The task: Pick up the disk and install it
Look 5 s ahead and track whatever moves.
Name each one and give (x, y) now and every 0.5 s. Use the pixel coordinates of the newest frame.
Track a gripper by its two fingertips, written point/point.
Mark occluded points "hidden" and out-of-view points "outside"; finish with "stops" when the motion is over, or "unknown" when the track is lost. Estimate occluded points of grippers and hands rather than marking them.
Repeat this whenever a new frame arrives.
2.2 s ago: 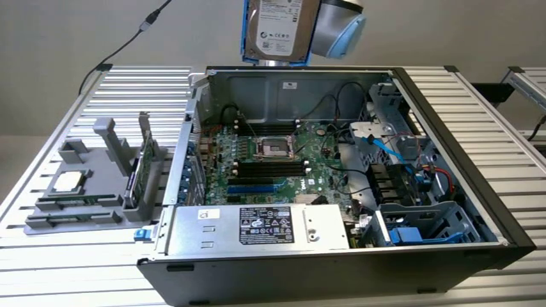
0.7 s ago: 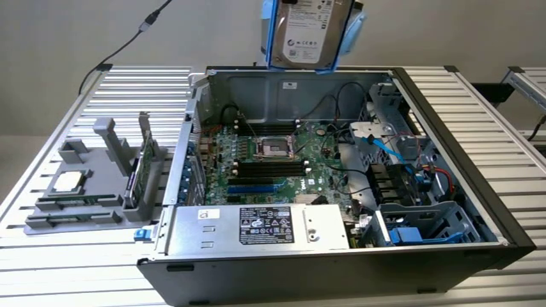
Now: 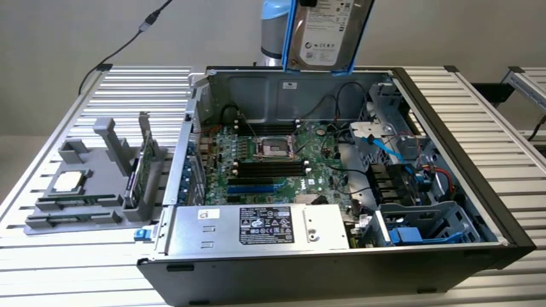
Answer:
hard disk in blue caddy: (329, 25) (343, 26) (355, 28) (367, 31) (378, 33) (390, 36) (399, 39) (407, 43) (415, 46) (421, 49) (426, 51)
gripper: outside/(306, 4) outside/(321, 6) (330, 1)/(336, 8) (343, 4)/(349, 11) (354, 7)/(360, 14) (363, 10)/(370, 18) (371, 13)/(378, 21) (378, 16)/(386, 25) (385, 19)/(393, 29) (390, 22)/(399, 32) (394, 24)/(404, 34)

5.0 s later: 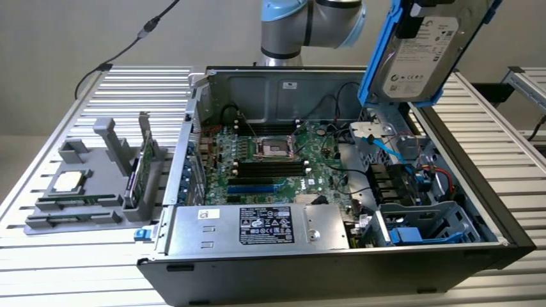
hard disk in blue caddy: (426, 51) (430, 54) (435, 57) (439, 61) (444, 65) (448, 69) (452, 73) (456, 77) (459, 81) (462, 85) (466, 89)
gripper: (394, 24)/(404, 34) (398, 27)/(407, 37) (401, 30)/(411, 41) (405, 34)/(416, 45) (410, 38)/(421, 49) (415, 43)/(426, 54) (419, 46)/(431, 58) (423, 51)/(435, 63) (426, 55)/(438, 68) (427, 58)/(440, 71) (432, 61)/(445, 74)

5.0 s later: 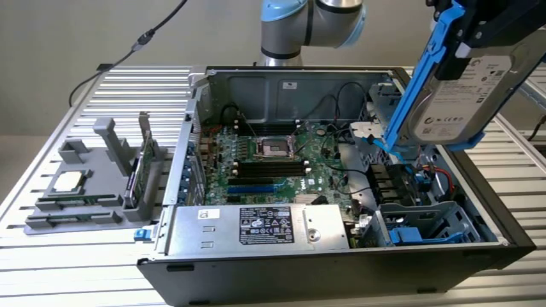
hard disk in blue caddy: (466, 89) (470, 96) (475, 102) (480, 109) (485, 116) (483, 123) (482, 130) (481, 138) (480, 145) (478, 150) (476, 155)
gripper: (432, 61)/(445, 74) (440, 66)/(454, 79) (446, 73)/(460, 87) (450, 80)/(465, 95) (453, 86)/(467, 102) (455, 94)/(469, 110) (455, 103)/(469, 120) (452, 111)/(466, 128) (451, 118)/(464, 135) (450, 126)/(463, 143) (448, 133)/(460, 151)

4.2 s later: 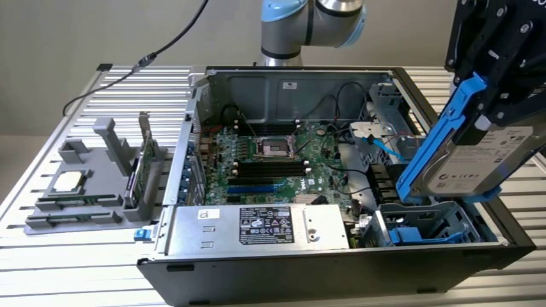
hard disk in blue caddy: (479, 148) (477, 152) (475, 157) (473, 162) (469, 168) (467, 171) (465, 172) (464, 173) (462, 174) stops
gripper: (450, 121)/(463, 138) (449, 129)/(462, 146) (446, 135)/(458, 153) (445, 137)/(457, 155) (441, 143)/(453, 161) (438, 147)/(449, 164) (437, 148)/(448, 165) (437, 148)/(448, 166) (436, 150)/(447, 167) stops

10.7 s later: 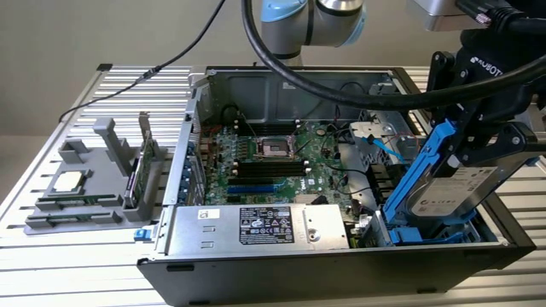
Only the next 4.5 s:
gripper: (429, 155)/(439, 172) (429, 156)/(439, 173) (428, 158)/(438, 174) (427, 159)/(437, 175) (426, 160)/(436, 176) (425, 159)/(435, 175) (425, 159)/(435, 175) (423, 160)/(433, 175) stops

